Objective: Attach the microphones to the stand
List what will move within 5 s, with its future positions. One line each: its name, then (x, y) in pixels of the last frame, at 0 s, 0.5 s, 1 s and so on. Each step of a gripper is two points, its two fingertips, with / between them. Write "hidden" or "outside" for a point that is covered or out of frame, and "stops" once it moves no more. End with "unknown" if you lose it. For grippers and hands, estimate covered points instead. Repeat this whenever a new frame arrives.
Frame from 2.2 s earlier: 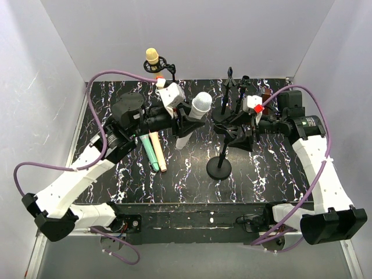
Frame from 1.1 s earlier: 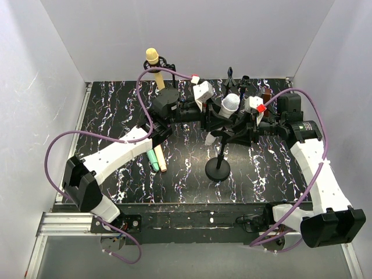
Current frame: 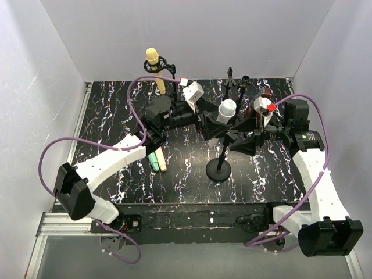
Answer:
white microphone: (222, 121) (222, 121) (222, 121) (222, 121) (222, 121) (224, 121) (211, 111) (188, 93) (114, 57) (110, 49) (122, 53)
black round-base microphone stand: (220, 156) (220, 156) (220, 156) (220, 156) (220, 156) (221, 156) (212, 149) (194, 137) (138, 102) (134, 93) (140, 95)
robot's left gripper: (221, 109)/(229, 127) (198, 112)/(209, 130) (184, 134)/(196, 149) (193, 159)/(204, 174) (211, 148)/(224, 164) (219, 143)/(232, 157) (229, 146)/(229, 147) (202, 128)/(203, 128) (136, 91)/(137, 91) (134, 79)/(134, 80) (141, 83)/(141, 83)
robot's right gripper: (230, 147)/(231, 130) (236, 152)/(239, 135) (236, 162)/(241, 148) (240, 159)/(248, 147) stops

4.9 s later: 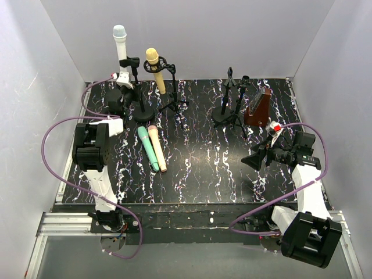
white microphone: (121, 52) (122, 60) stops
black tripod microphone stand: (237, 109) (237, 109) (237, 109) (237, 109) (237, 109) (237, 109) (237, 109) (237, 109) (237, 109) (235, 116) (231, 135)
robot's left gripper: (140, 83)/(141, 83) (137, 87)/(145, 89) (122, 92)/(140, 94) (125, 122)/(142, 123) (127, 133)/(144, 133) (124, 133)/(142, 133) stops
robot's right gripper: (242, 159)/(251, 148) (242, 159)/(251, 148) (242, 159)/(251, 149) (245, 155)/(254, 144) (249, 136)/(258, 123) (238, 134)/(246, 120) (231, 120)/(246, 109) (236, 108)/(254, 104) (238, 96)/(251, 95) (240, 92)/(240, 92) (233, 116)/(233, 116)

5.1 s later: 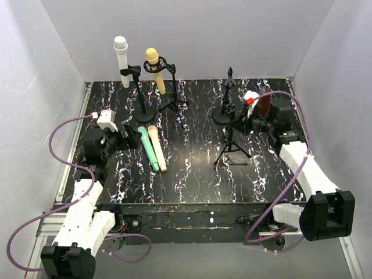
black tripod microphone stand: (231, 137) (218, 145) (214, 147) stops
green microphone: (148, 148) (148, 148) (148, 148) (148, 148) (148, 148) (148, 148) (148, 148) (146, 150) (144, 150) (150, 141) (156, 133)
peach microphone: (158, 148) (158, 148) (158, 148) (158, 148) (158, 148) (158, 148) (158, 148) (161, 147) (166, 146) (164, 146) (163, 146)
robot's left gripper: (124, 132)/(141, 133) (126, 130)/(143, 131) (129, 130)/(146, 132) (135, 135)/(150, 134) (143, 148)/(156, 141) (143, 147)/(151, 143) (145, 148)/(152, 146) (146, 148)/(151, 147) (140, 147)/(146, 146) (148, 138)/(153, 139) (160, 134)/(163, 137)
robot's right gripper: (228, 122)/(228, 122) (209, 137)/(210, 136) (213, 138)/(214, 133) (226, 143)/(231, 132) (229, 161)/(236, 147) (239, 154)/(247, 146) stops

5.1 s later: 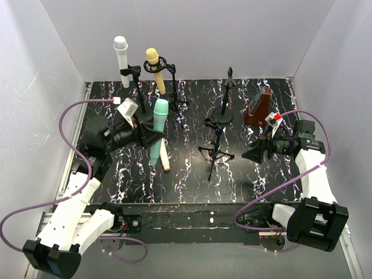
green microphone: (158, 130) (171, 121) (186, 110) (194, 104) (208, 97) (216, 90) (213, 92) (207, 95) stops
robot's left gripper: (161, 130)/(165, 133) (173, 121)/(176, 126) (189, 111)/(192, 117) (197, 105)/(199, 111) (209, 97)/(211, 103) (220, 90)/(222, 95) (217, 93)/(220, 98) (210, 99)/(213, 104) (209, 101)/(212, 105) (209, 101)/(212, 106) (203, 113)/(212, 121)

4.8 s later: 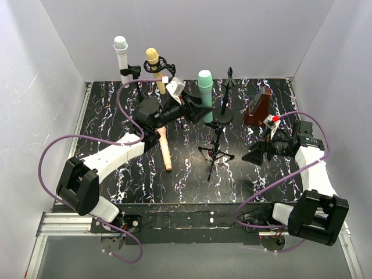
black tripod microphone stand: (215, 147) (215, 147) (215, 147) (215, 147) (215, 147) (215, 147) (215, 147) (215, 147) (215, 147) (215, 147) (192, 143)
green microphone: (206, 95) (206, 96) (206, 96) (206, 96) (206, 96) (206, 96) (206, 96) (206, 96) (206, 96) (206, 96) (180, 89)
robot's left gripper: (207, 101)/(213, 108) (198, 112)/(209, 122) (170, 125)/(184, 133) (169, 142)/(184, 147) (190, 154)/(204, 167) (200, 152)/(212, 166) (201, 148)/(215, 162) (203, 146)/(217, 159) (210, 132)/(224, 143) (222, 135)/(222, 135) (204, 126)/(205, 127)

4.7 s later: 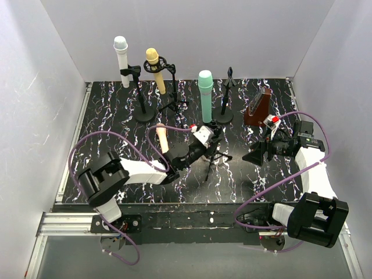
black tripod microphone stand: (214, 147) (173, 139) (139, 132) (124, 127) stops
green microphone: (206, 95) (158, 84) (115, 75) (90, 72) (88, 77) (86, 81) (84, 84) stops
robot's left gripper: (221, 136)/(222, 137) (173, 119)/(174, 119) (142, 118)/(143, 118) (125, 110)/(125, 110) (124, 107)/(125, 107) (124, 111)/(126, 111) (119, 112)/(127, 113) (108, 116)/(128, 117) (114, 131)/(132, 129) (128, 138)/(143, 138) (134, 140)/(148, 140)

